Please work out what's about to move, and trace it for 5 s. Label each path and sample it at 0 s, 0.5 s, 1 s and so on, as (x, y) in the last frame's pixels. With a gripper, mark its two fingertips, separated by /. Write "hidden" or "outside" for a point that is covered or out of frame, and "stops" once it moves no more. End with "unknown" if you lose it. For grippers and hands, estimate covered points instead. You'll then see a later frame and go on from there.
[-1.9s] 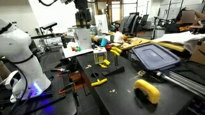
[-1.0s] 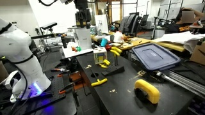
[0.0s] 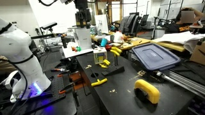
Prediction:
gripper: (89, 28)/(83, 28) (89, 28)/(83, 28) (89, 28)/(83, 28) (89, 28)/(83, 28) (89, 32)/(83, 30) (87, 38)/(84, 35) (88, 42)/(86, 39) (90, 48)/(91, 45) (91, 54)/(93, 51) (92, 58)/(96, 55) (95, 61)/(99, 58)

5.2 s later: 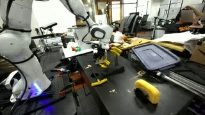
small yellow T-handle hex key: (104, 68) (104, 68) (104, 68) (104, 68) (104, 68) (105, 68) (104, 67) (104, 67) (103, 66) (105, 65) (104, 60)
gripper: (95, 62)/(100, 59) (96, 63)/(102, 60) (97, 64)/(103, 62) (99, 66)/(104, 63) (100, 67)/(105, 64) (101, 68)/(106, 65) (102, 69)/(107, 66) (104, 69)/(107, 67) (106, 68)/(107, 67) (107, 66)/(108, 65) (105, 59)/(105, 59)

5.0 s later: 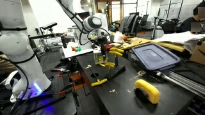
small yellow T-handle hex key: (104, 60) (107, 51) (111, 39) (111, 34) (109, 36) (107, 38) (107, 38) (107, 38) (108, 38) (108, 37) (104, 40)
gripper: (105, 59)/(105, 59) (110, 49)/(110, 49) (115, 36)/(115, 37) (113, 32)/(113, 33) (112, 32)/(111, 33) (110, 33)/(109, 35) (110, 34)/(109, 35) (111, 34)/(110, 36) (111, 34)/(111, 35) (112, 33)/(111, 35) (109, 36)/(108, 37)

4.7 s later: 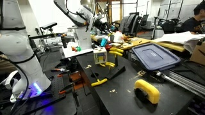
small yellow T-handle hex key: (108, 37) (102, 41) (98, 42) (104, 37) (103, 37) (101, 39) (104, 36) (106, 34) (105, 37) (104, 40) (103, 41)
gripper: (112, 33)/(111, 35) (105, 39)/(104, 40) (101, 39)/(100, 40) (109, 33)/(108, 34) (107, 33)/(106, 35) (104, 35)/(104, 37) (110, 29)/(109, 31) (110, 30)/(109, 31) (108, 33)/(107, 35) (107, 36)/(107, 37) (106, 36)/(106, 38)

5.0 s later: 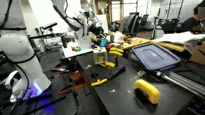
small yellow T-handle hex key: (103, 41) (104, 42) (105, 43) (105, 44) (105, 48) (104, 50) stops
gripper: (106, 36)/(106, 38) (107, 36)/(107, 38) (108, 37)/(108, 39) (109, 37)/(108, 40) (108, 34)/(106, 42) (107, 38)/(104, 45) (102, 38)/(98, 42) (98, 26)/(94, 28) (100, 30)/(96, 30) (102, 35)/(98, 33) (102, 36)/(100, 34)

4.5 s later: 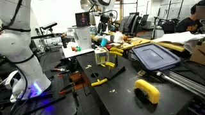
gripper: (102, 35)/(98, 33) (102, 36)/(100, 34) (104, 41)/(104, 39) (102, 48)/(104, 46) (106, 53)/(108, 53) (111, 55)/(111, 55) (112, 56)/(112, 56) (113, 54)/(113, 54) (112, 51)/(112, 50) stops

